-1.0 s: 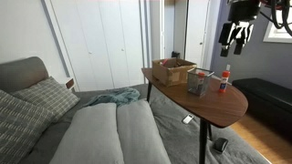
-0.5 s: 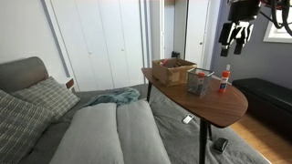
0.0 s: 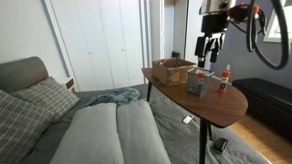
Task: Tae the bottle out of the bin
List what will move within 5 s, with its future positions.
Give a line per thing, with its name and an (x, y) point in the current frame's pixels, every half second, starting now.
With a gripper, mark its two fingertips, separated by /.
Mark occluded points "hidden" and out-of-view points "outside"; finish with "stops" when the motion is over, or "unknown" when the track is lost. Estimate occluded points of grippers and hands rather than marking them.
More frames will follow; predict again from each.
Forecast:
orange and white glue stick: (200, 83) (200, 83) (200, 83) (200, 83) (200, 83) (200, 83) (200, 83) (200, 70) (212, 58) (223, 60) (223, 77)
gripper: (212, 62)/(201, 68) (206, 66)/(194, 71) (206, 65)/(193, 69) (208, 68)/(195, 72) (207, 70)/(196, 72) (206, 72)/(197, 74) (205, 74)/(200, 75) (205, 63)/(200, 64) (218, 47)/(213, 48) (232, 47)/(227, 48) (230, 69)/(226, 70)

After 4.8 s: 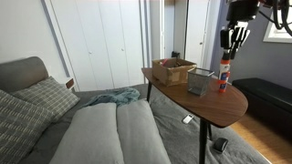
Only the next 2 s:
orange and white glue stick: (224, 70) (221, 89) (215, 93) stops
gripper: (231, 59)/(226, 59) (227, 78)/(224, 80) (221, 84)/(218, 85) (223, 78)/(216, 82) (233, 60)/(224, 63)

